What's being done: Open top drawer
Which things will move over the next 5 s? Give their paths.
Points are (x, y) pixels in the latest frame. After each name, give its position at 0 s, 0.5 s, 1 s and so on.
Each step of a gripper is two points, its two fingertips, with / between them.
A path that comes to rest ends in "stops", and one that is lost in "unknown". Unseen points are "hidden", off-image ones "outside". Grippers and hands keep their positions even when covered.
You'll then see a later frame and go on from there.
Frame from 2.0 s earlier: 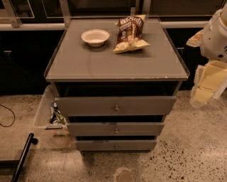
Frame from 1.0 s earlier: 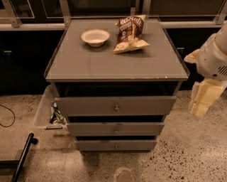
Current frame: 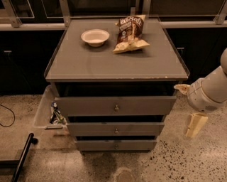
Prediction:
robot gripper: (174, 87)/(189, 137) (172, 88)/(186, 137) (165, 88)/(178, 134) (158, 87)/(170, 132) (153, 88)/(164, 130) (149, 88)/(158, 129) (144, 87)/(152, 127) (142, 88)/(149, 125) (141, 92)/(145, 120) (141, 96)/(142, 114) (141, 98)/(142, 114)

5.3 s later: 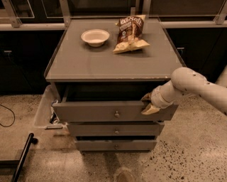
gray wooden drawer with knob: (116, 92) (116, 92) (116, 94) (116, 97) (116, 97) (116, 97) (116, 97) (116, 101) (116, 106) (116, 105) (116, 108)
robot gripper: (141, 100)/(142, 113) (142, 100)/(143, 116) (143, 102)/(145, 121) (144, 105)/(145, 120) (145, 106)/(145, 120) (144, 101)/(149, 128) (145, 106)/(149, 128) (146, 111)/(150, 129) (148, 117)/(151, 130) (148, 117)/(151, 130) (149, 120)/(152, 135)

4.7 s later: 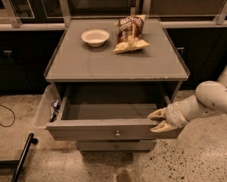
gray wooden drawer with knob: (116, 105) (116, 109) (116, 112) (116, 113) (116, 114) (116, 115) (116, 116) (116, 118) (116, 121) (116, 121) (116, 122)
robot gripper: (148, 117)/(151, 130) (149, 122)/(153, 137) (151, 125)/(154, 141) (152, 127)/(156, 141) (153, 128)/(158, 144) (154, 129)/(160, 149) (155, 130)/(162, 154) (158, 134)/(164, 153) (160, 137)/(165, 152) (161, 139)/(166, 154) (162, 140)/(167, 155)

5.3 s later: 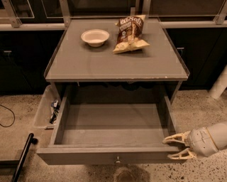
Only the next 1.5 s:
robot gripper: (163, 141)/(168, 156) (160, 133)/(180, 170) (155, 117)/(184, 163) (149, 96)/(183, 145)

